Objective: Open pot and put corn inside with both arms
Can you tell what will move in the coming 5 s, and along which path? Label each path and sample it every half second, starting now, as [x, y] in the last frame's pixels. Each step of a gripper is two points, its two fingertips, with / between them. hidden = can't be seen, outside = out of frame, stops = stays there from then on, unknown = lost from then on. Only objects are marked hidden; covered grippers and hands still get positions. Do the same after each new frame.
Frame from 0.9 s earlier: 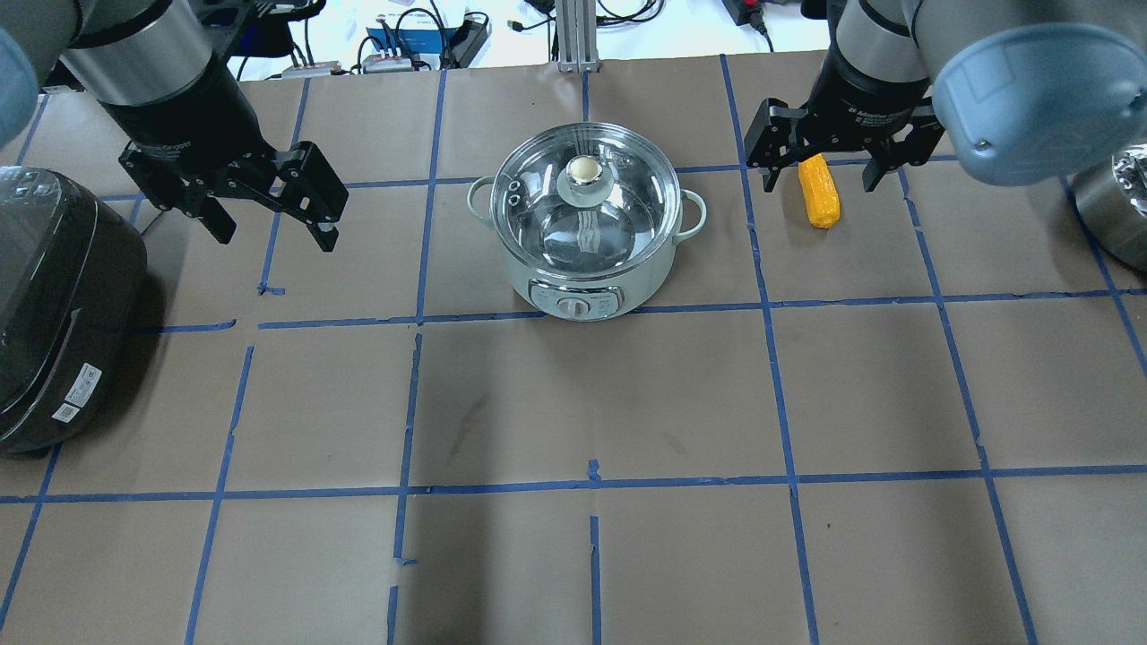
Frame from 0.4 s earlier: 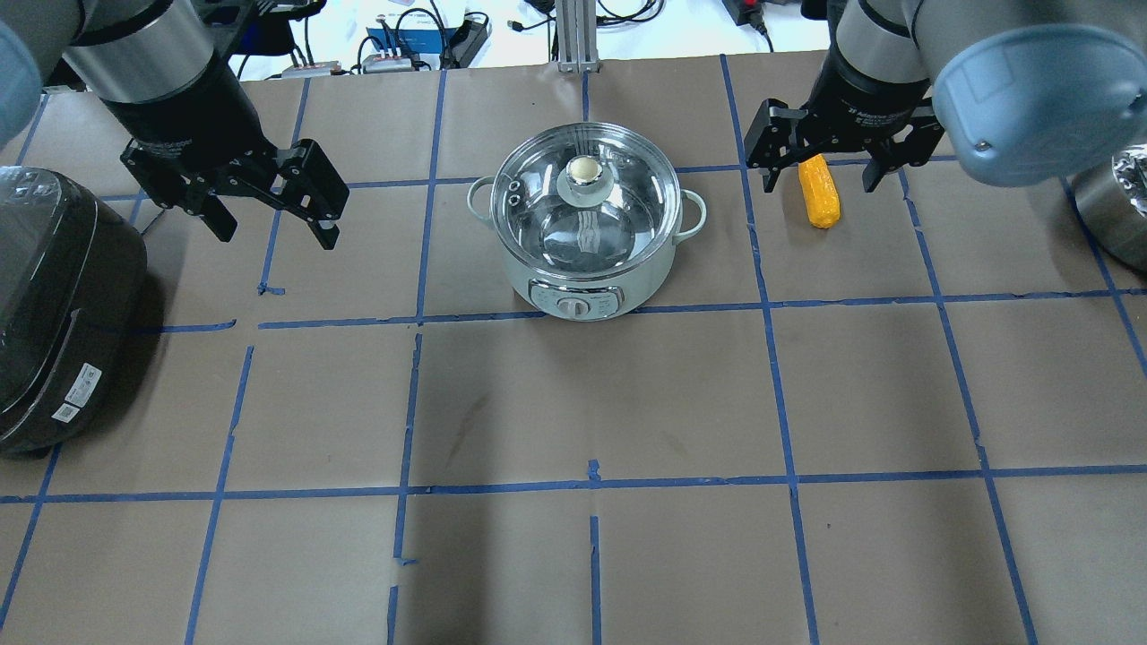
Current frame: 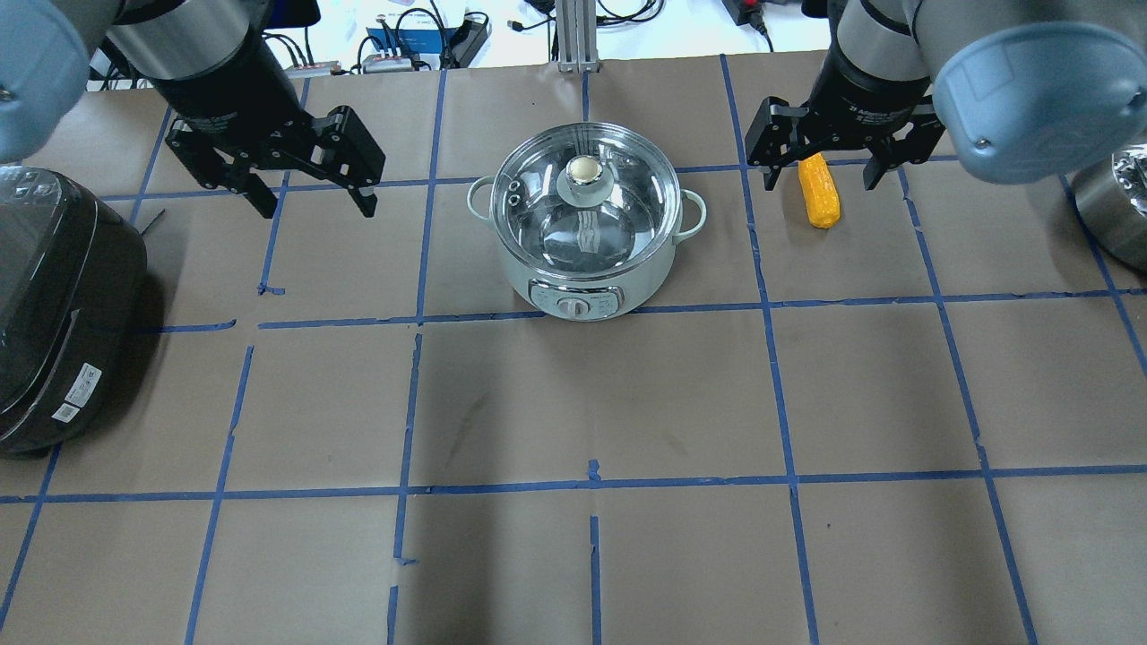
glass pot lid: [586, 197] [586, 197] [586, 197] [586, 197] [586, 197] [586, 195] [569, 187] [477, 160] [333, 173] [310, 209] [324, 236]
yellow corn cob: [819, 188] [819, 188] [819, 188] [822, 189] [830, 184] [837, 154] [825, 138] [740, 149] [615, 185] [591, 209] [594, 216]
robot's left gripper: [278, 211]/[369, 211] [428, 154]/[511, 145] [519, 140]/[592, 130] [530, 160]/[599, 149] [546, 173]/[615, 162] [558, 184]/[609, 177] [564, 171]/[601, 165] [457, 135]/[496, 131] [293, 153]/[327, 155] [282, 198]/[313, 201] [304, 226]/[333, 227]
robot's right gripper: [772, 181]/[863, 181] [802, 151]/[885, 150] [788, 149]/[850, 148] [798, 168]/[849, 167] [806, 176]/[830, 176] [824, 136]/[852, 136] [808, 113]/[838, 114] [715, 126]/[745, 127] [586, 169]/[615, 168] [572, 194]/[598, 192] [575, 189]/[628, 184]

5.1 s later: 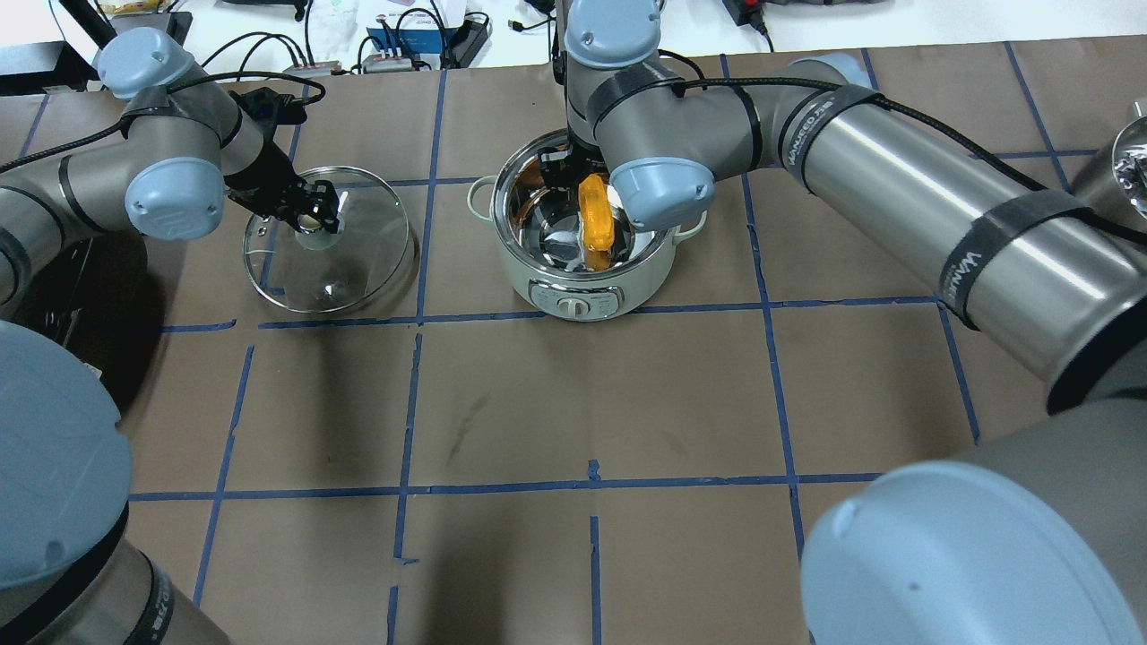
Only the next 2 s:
robot's left gripper: [305, 229]/[335, 229] [298, 219]/[346, 220] [263, 208]/[334, 210] [201, 229]/[291, 233] [218, 228]/[309, 226]
robot's right gripper: [577, 188]/[637, 183] [628, 183]/[714, 177] [686, 260]/[773, 254] [721, 232]/[815, 233] [750, 190]/[850, 195]

